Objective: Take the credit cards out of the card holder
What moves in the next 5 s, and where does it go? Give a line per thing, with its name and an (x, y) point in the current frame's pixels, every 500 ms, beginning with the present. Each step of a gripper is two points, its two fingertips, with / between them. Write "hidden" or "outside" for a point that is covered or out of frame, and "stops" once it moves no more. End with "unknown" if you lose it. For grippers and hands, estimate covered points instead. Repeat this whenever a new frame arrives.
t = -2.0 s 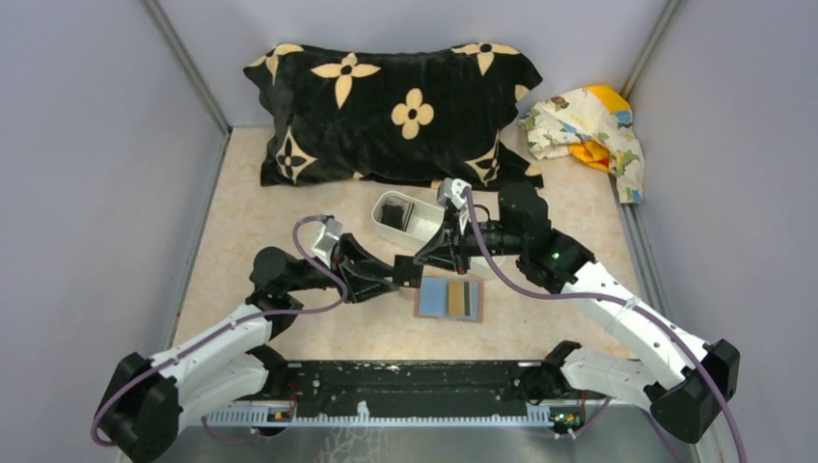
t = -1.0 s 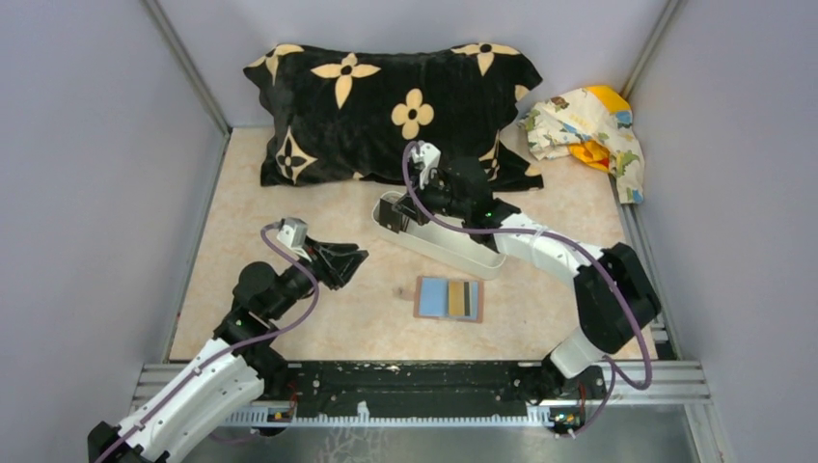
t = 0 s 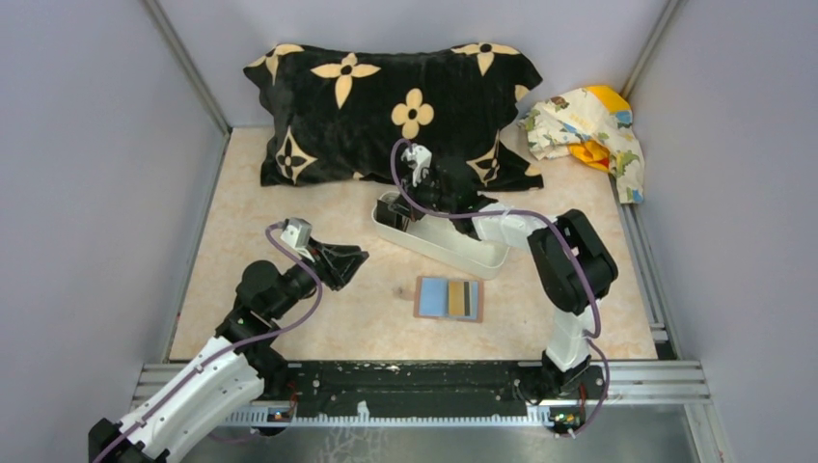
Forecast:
robot's left gripper: (359, 247)/(367, 252) (360, 247)/(367, 252) (360, 249)/(367, 253) (361, 250)/(367, 254) (363, 249)/(371, 255) (399, 279)/(404, 284) (421, 293)/(429, 299) (435, 300)/(443, 304) (447, 296)/(457, 299) stops
robot's right gripper: (388, 207)/(388, 207) (388, 216)/(388, 216) (386, 219)/(389, 216) (387, 211)/(390, 209) (401, 210)/(404, 207) (456, 246)/(458, 244) (473, 285)/(474, 285) (477, 295)/(477, 295) (480, 304)/(480, 304) stops

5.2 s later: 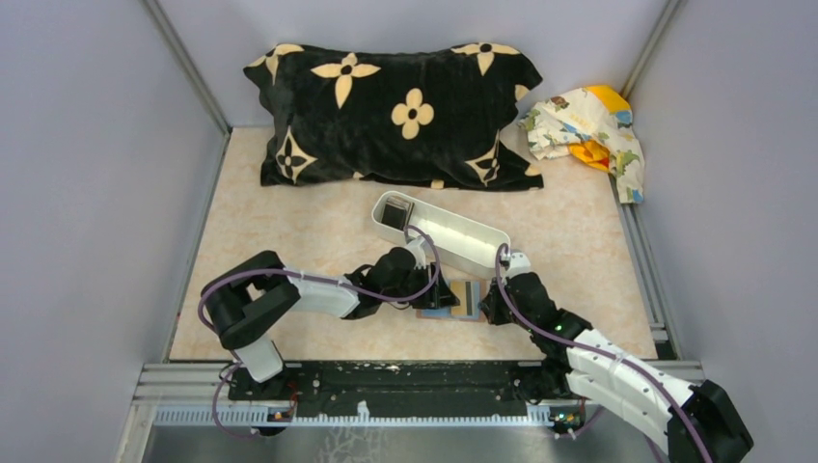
gold credit card with black stripe: (461, 299) (461, 299) (461, 299) (462, 302) (461, 301) (460, 301) (459, 301) (454, 301) (443, 301) (433, 297) (435, 299)
robot's left gripper: (447, 301)/(459, 301) (451, 301)/(462, 302) (451, 304)/(462, 304) (452, 309)/(458, 309) (453, 309)/(458, 308) (451, 305)/(456, 304) (449, 307)/(449, 307) (445, 307)/(445, 307) (434, 308)/(434, 308) (420, 300)/(420, 300) (421, 302)/(421, 302)

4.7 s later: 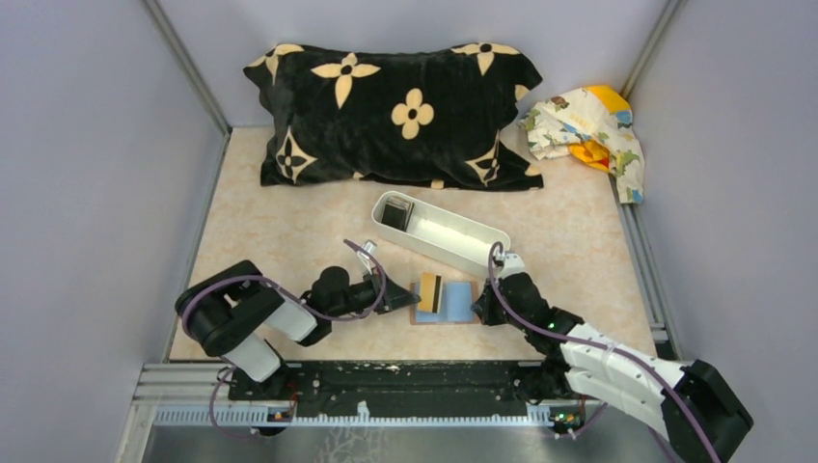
gold credit card with black stripe: (431, 293) (438, 304) (440, 306) (440, 308) (441, 309) (440, 308) (439, 299) (432, 265) (413, 212) (400, 201) (391, 211)
robot's left gripper: (420, 298)/(420, 298) (424, 307)/(424, 307) (425, 308)/(425, 308) (427, 313)/(427, 313) (426, 309)/(426, 309) (426, 308)/(426, 308) (424, 295)/(422, 309) (380, 266)/(389, 279) (357, 272)/(379, 270) (351, 275)/(375, 273) (350, 277)/(374, 275)
robot's right gripper: (472, 305)/(472, 305) (456, 283)/(461, 281) (449, 289)/(457, 279) (448, 296)/(455, 286) (450, 301)/(456, 292) (451, 300)/(451, 299) (450, 297)/(451, 297) (451, 242)/(451, 242) (418, 181)/(418, 181) (404, 193)/(404, 193) (385, 209)/(385, 208)

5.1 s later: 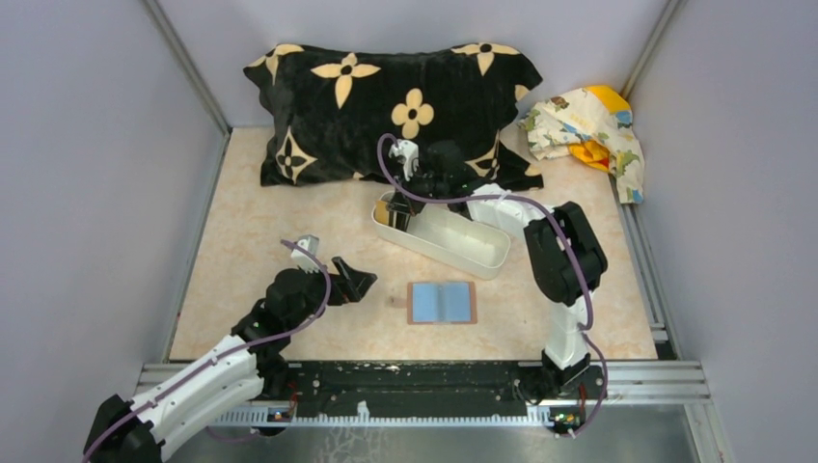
robot's left gripper: (350, 277)/(374, 275) (349, 277)/(373, 274) (349, 276)/(373, 275) (348, 276)/(372, 275) (349, 277)/(373, 276) (370, 288)/(390, 290) (415, 300)/(415, 300) (416, 306)/(416, 306) stops
robot's right gripper: (385, 208)/(385, 208) (386, 212)/(386, 212) (385, 211)/(387, 209) (391, 202)/(394, 200) (404, 206)/(404, 206) (449, 223)/(454, 219) (468, 296)/(468, 296) (476, 306)/(476, 306) (475, 314)/(475, 314) (467, 310)/(468, 310) (467, 302)/(467, 302)

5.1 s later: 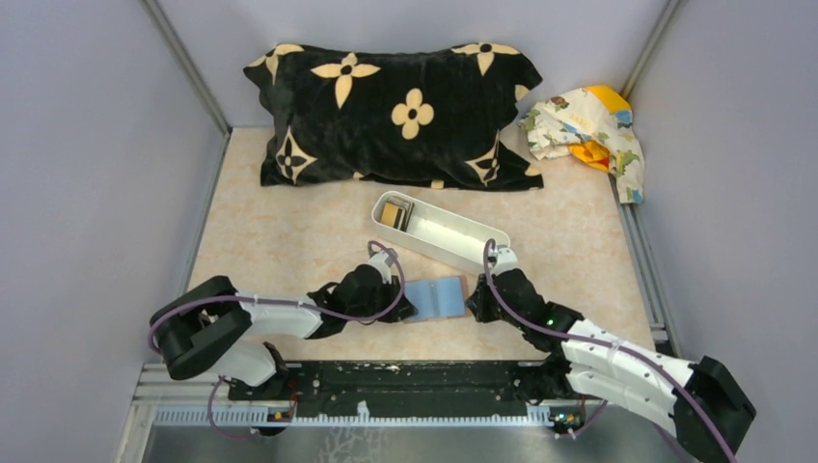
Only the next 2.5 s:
robot's left gripper: (416, 310)/(417, 310) (411, 312)/(412, 312) (412, 312)/(413, 312) (411, 312)/(413, 312) (407, 309)/(409, 309) (382, 293)/(404, 293)
robot's right gripper: (466, 301)/(466, 301) (462, 304)/(462, 304) (451, 305)/(451, 305) (438, 303)/(438, 303) (443, 287)/(443, 287) (441, 294)/(443, 293)

